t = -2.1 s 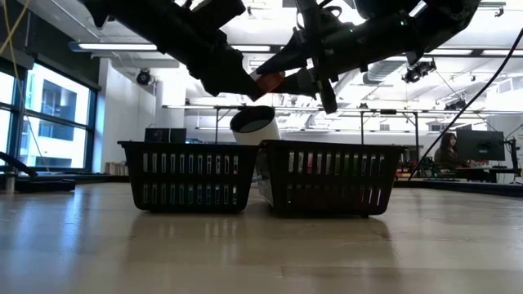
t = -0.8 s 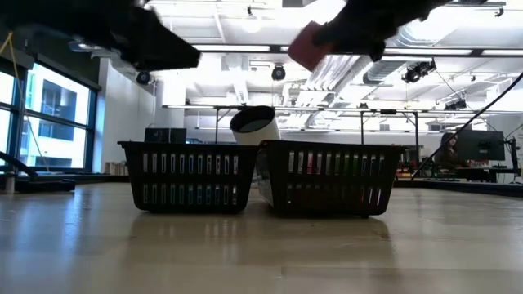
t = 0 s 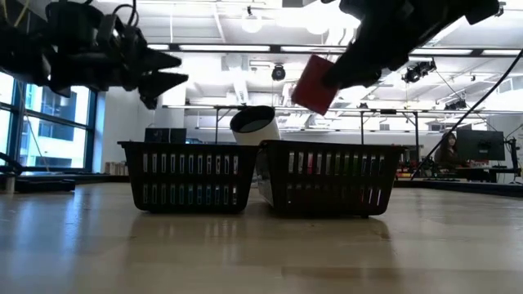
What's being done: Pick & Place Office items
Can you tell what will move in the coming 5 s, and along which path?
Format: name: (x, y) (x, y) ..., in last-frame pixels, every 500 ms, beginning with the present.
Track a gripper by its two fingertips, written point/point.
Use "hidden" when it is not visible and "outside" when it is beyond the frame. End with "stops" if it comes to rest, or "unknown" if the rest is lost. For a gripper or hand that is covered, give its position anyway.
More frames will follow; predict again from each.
red power adapter: (317, 85) (322, 91) (317, 99) (319, 93) (320, 96) (320, 98) (330, 112) (330, 137) (328, 168) (336, 167) (340, 166)
robot's left gripper: (188, 74)/(182, 59) (154, 71)/(149, 58) (153, 85)/(147, 72) (153, 86)/(148, 73) (153, 87)/(148, 74) (153, 89)/(148, 77) (152, 90)/(147, 78) (151, 93)/(146, 80) (150, 94)/(145, 82) (147, 102)/(142, 89) (123, 124)/(124, 113)
robot's right gripper: (322, 84)/(320, 89) (326, 89)/(322, 94) (322, 89)/(317, 96) (321, 84)/(313, 94) (322, 91)/(314, 100) (328, 95)/(320, 105) (333, 91)/(321, 105) (331, 90)/(316, 107) (314, 100)/(303, 111) (313, 13)/(307, 25) (347, 33)/(341, 39)

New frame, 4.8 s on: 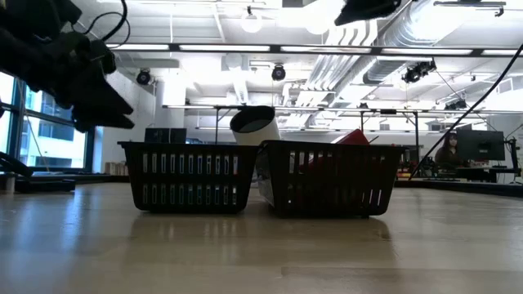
small black box: (46, 186) (46, 186) (46, 186) (46, 186) (46, 186) (46, 186) (46, 186) (56, 186) (92, 187) stops
robot's left gripper: (133, 126)/(132, 113) (108, 109)/(111, 98) (63, 126)/(74, 126) (40, 147)/(52, 153) (46, 161)/(56, 168) (54, 172)/(64, 179) (53, 173)/(63, 180) (52, 185)/(59, 193) (91, 175)/(99, 178) stops
robot's right gripper: (340, 14)/(334, 22) (349, 63)/(345, 64) (346, 66)/(342, 67) (345, 67)/(339, 68) (346, 68)/(340, 70) (351, 73)/(344, 75) (354, 74)/(346, 77) stops

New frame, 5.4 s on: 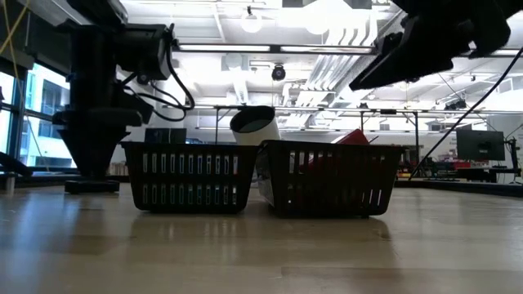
small black box: (92, 187) (92, 187) (92, 187) (94, 187) (99, 186) (126, 149) (158, 102) (180, 73) (188, 69) (196, 65) (195, 65)
robot's left gripper: (86, 173)/(98, 178) (95, 177)/(110, 180) (87, 181)/(101, 186) (75, 192)/(87, 199) (85, 195)/(93, 199) (137, 142)/(144, 140) (171, 75)/(173, 73) (180, 73)/(181, 77) (187, 73)/(187, 78) (198, 61)/(198, 67) (200, 59)/(200, 65)
robot's right gripper: (358, 85)/(350, 87) (355, 82)/(346, 84) (355, 82)/(347, 84) (356, 83)/(347, 85) (356, 83)/(347, 84) (340, 53)/(334, 59) outside/(270, 16) (205, 41)/(213, 64) (201, 50)/(210, 72) (195, 42)/(204, 66) (194, 44)/(201, 63)

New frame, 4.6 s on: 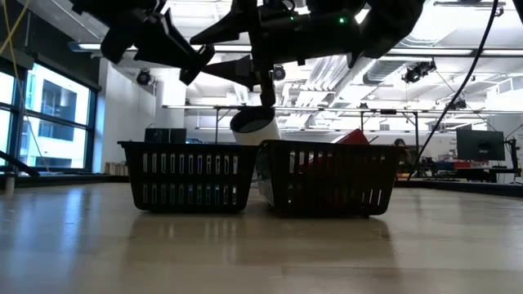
small black box: (197, 65) (194, 65) (193, 64) (198, 51) (203, 38) (208, 22) (215, 8) (230, 21) (235, 43) (226, 85) (226, 117)
robot's left gripper: (200, 60)/(199, 66) (200, 59)/(199, 65) (200, 58)/(200, 62) (186, 30)/(186, 34) outside outside outside (174, 12)/(170, 1) (142, 15)/outside (144, 39)/(129, 21) (154, 57)/(142, 41)
robot's right gripper: (194, 43)/(203, 66) (195, 45)/(200, 61) (198, 58)/(200, 63) (196, 44)/(198, 49) (215, 23)/(217, 28) (216, 20)/(217, 25) outside (232, 2)/(233, 6) (243, 32)/(243, 36) (228, 79)/(228, 82) (225, 111)/(225, 113)

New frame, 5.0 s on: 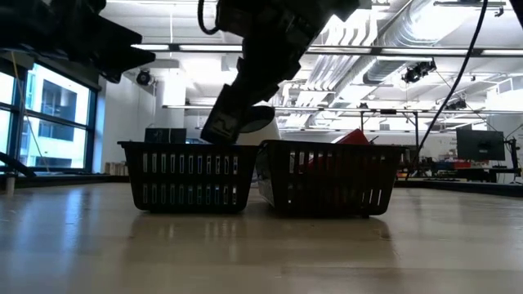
small black box: (226, 117) (220, 160) (217, 158) (219, 165) (220, 171) stops
robot's left gripper: (154, 57)/(142, 41) (164, 52)/(152, 38) (167, 64)/(157, 50) (168, 65)/(158, 51) (169, 66)/(160, 52) (152, 55)/(142, 41) (135, 65)/(124, 50) (134, 85)/(123, 73) (133, 86)/(121, 75) stops
robot's right gripper: (225, 111)/(225, 113) (223, 149)/(222, 151) (224, 149)/(223, 151) (221, 141)/(218, 148) (214, 109)/(211, 117) (275, 21)/(270, 37) outside/(334, 20) outside/(381, 26) (421, 29)/(399, 49) (452, 3)/(423, 24) (432, 37)/(421, 46)

